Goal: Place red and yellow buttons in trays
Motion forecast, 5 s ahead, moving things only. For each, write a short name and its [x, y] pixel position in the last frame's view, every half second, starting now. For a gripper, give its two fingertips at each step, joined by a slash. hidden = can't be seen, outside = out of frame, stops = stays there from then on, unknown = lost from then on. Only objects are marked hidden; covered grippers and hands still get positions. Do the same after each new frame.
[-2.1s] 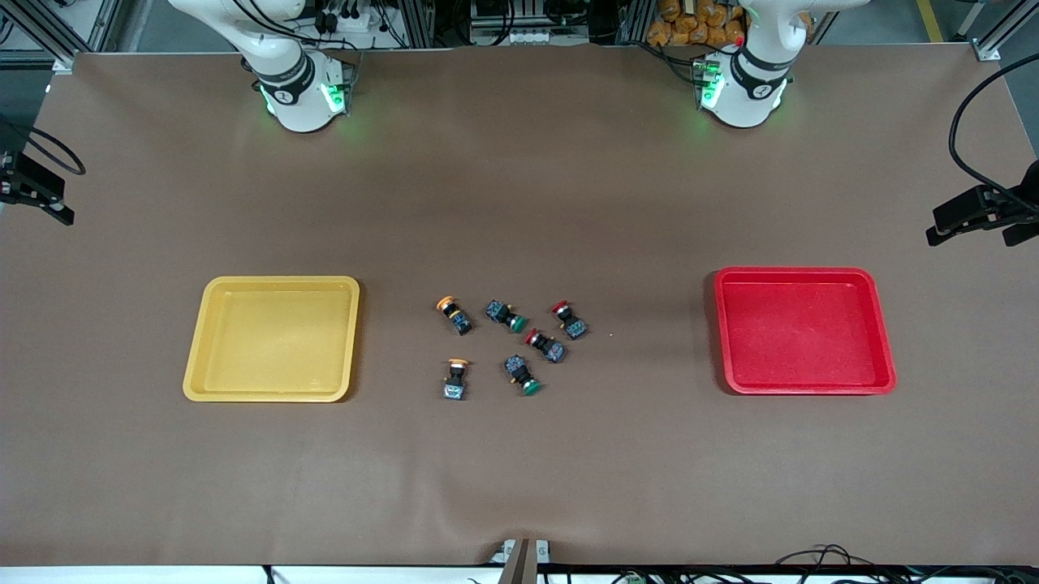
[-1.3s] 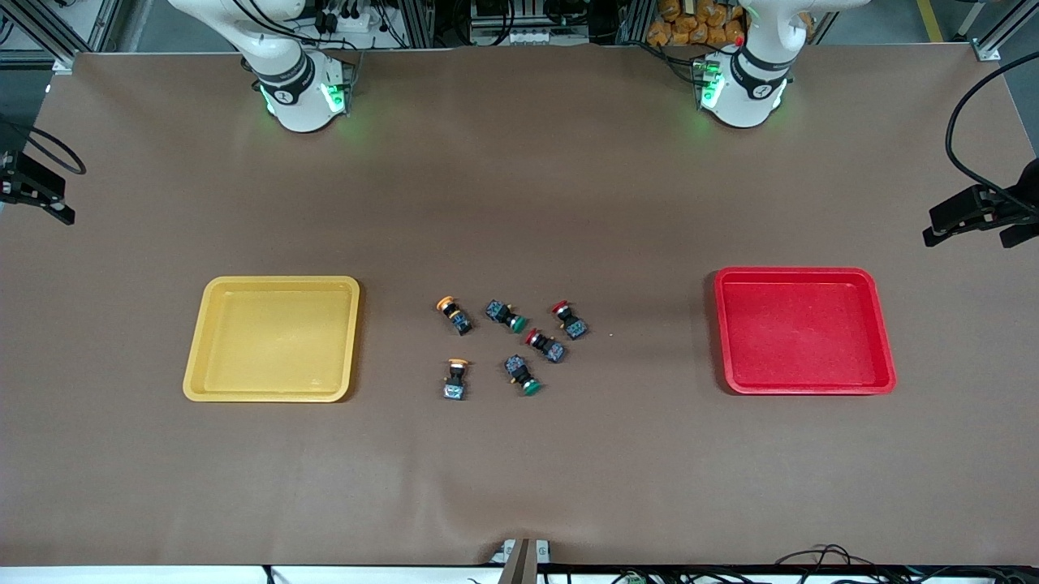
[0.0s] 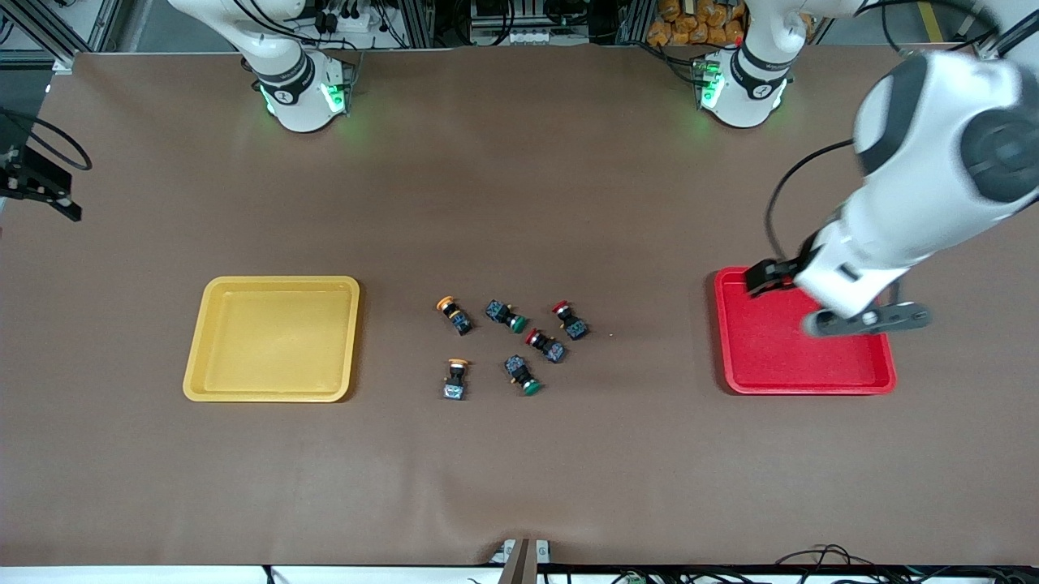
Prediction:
yellow push button: [455, 315] [455, 315] [455, 315] [455, 315] [455, 315] [455, 315] [455, 315] hidden [271, 310] [179, 355] [220, 359]
red push button: [570, 320] [570, 320] [570, 320] [570, 320] [570, 320] hidden hidden hidden [755, 281] [821, 306] [804, 320]
robot's left gripper: [755, 294]/[816, 289] [666, 319]/[719, 305] [610, 331]/[655, 314] [573, 340]/[612, 321] [559, 328]/[594, 305] [561, 327]/[594, 304] [573, 327]/[589, 316] [628, 318]/[648, 306] [741, 294]/[766, 286] [812, 313]/[838, 310] [788, 325]/[810, 324]
robot's right gripper: [2, 235]/[78, 217] [57, 267]/[118, 254] [201, 314]/[255, 301] [345, 336]/[391, 319] [417, 334]/[457, 316] [434, 324]/[471, 305] [446, 320]/[461, 312] [415, 318]/[429, 312] [273, 307]/[292, 303] [171, 356]/[189, 353] [220, 361]/[234, 358]

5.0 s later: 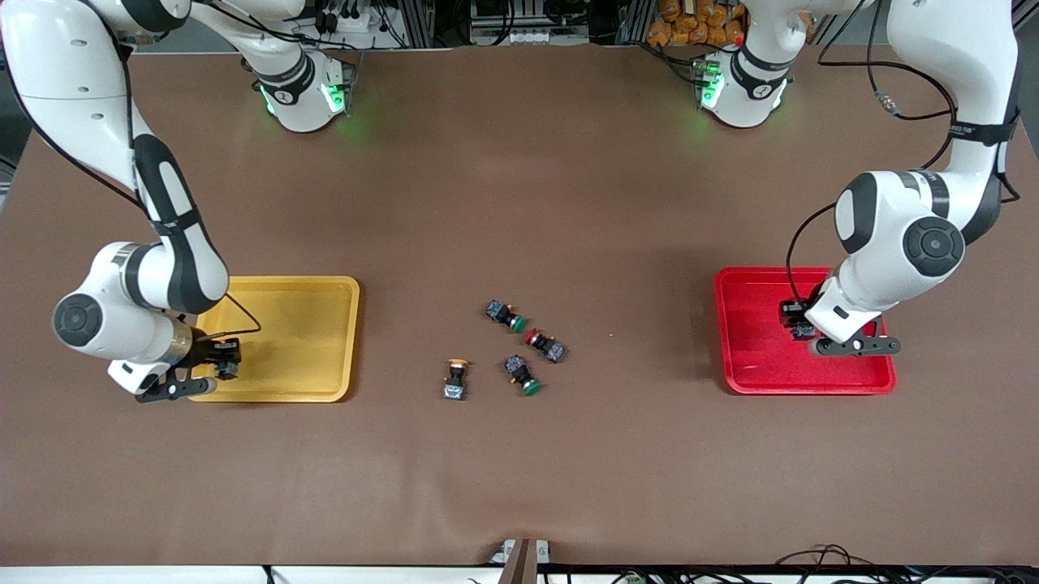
yellow push button: [455, 380] [455, 380] [455, 380] [455, 380] [455, 380] [454, 381] [452, 384] [402, 372] [260, 333] [225, 338] [278, 351]
red push button: [802, 321] [826, 325] [828, 331] [826, 334] hidden hidden [825, 336] stops
robot's left gripper: [788, 325]/[810, 324] [827, 323]/[848, 324] [819, 332]/[840, 334] [817, 333]/[846, 335] [784, 313]/[823, 309] [674, 318]/[710, 304] [601, 338]/[629, 315] [545, 346]/[573, 322] [538, 354]/[564, 331] [540, 354]/[564, 332] [542, 353]/[556, 341]
robot's right gripper: [221, 360]/[236, 357] [223, 351]/[247, 347] [188, 347]/[237, 336] [280, 352]/[333, 349] [417, 378]/[463, 383] [428, 384]/[470, 389] [442, 388]/[461, 391] [399, 376]/[419, 381] [230, 333]/[254, 333] [220, 348]/[240, 345] [281, 363]/[299, 359]

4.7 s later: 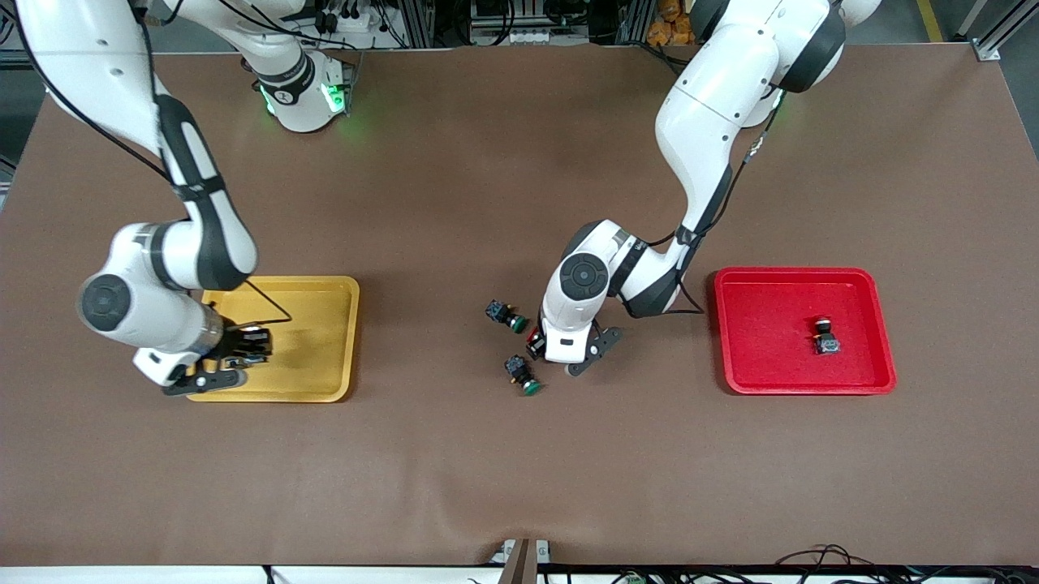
yellow push button: [255, 346] [291, 354] stops
red push button: [545, 346] [549, 346] hidden [731, 281] [761, 296] [773, 313] [772, 325] [765, 331] stops
robot's left gripper: [540, 353]/[562, 334] [549, 352]/[564, 339] [610, 310]/[630, 297] [707, 289]/[730, 281] [762, 302]/[785, 298] [781, 322]/[803, 321] [763, 330]/[783, 329] [756, 332]/[783, 331] [765, 336]/[810, 336] [801, 300]/[856, 301] [839, 271]/[906, 271]
robot's right gripper: [250, 354]/[269, 351] [279, 364]/[302, 359] [220, 350]/[267, 341] [100, 296]/[158, 287] [60, 276]/[123, 267] [54, 255]/[118, 246] [46, 242]/[110, 233] [47, 245]/[114, 233] [45, 234]/[116, 221] [41, 227]/[112, 214] [40, 227]/[111, 214]

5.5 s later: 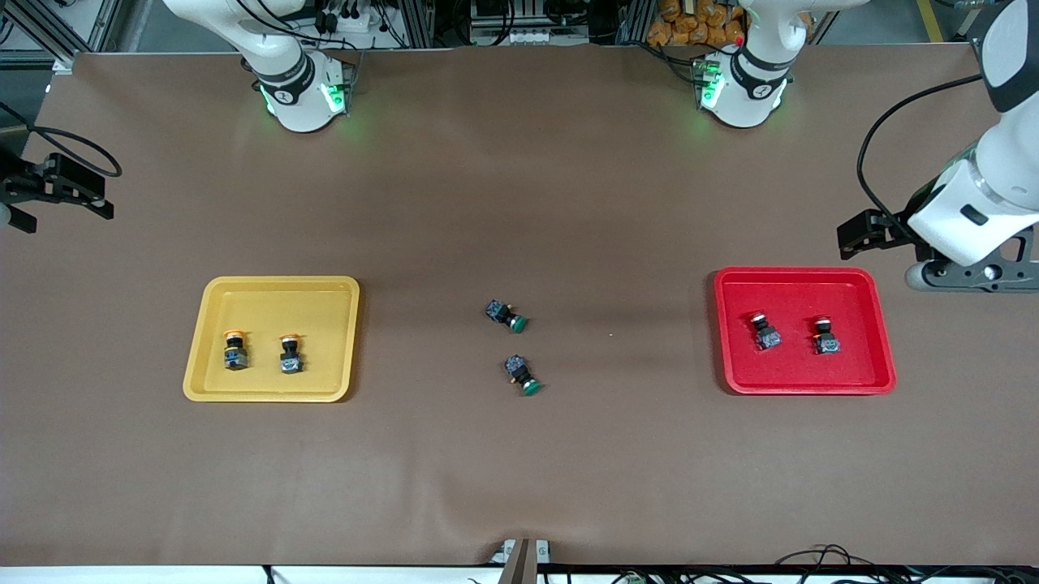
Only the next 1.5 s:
robot's left gripper: [845, 255]/[914, 256] [856, 240]/[925, 241] [847, 194]/[921, 196] [857, 204]/[929, 205]

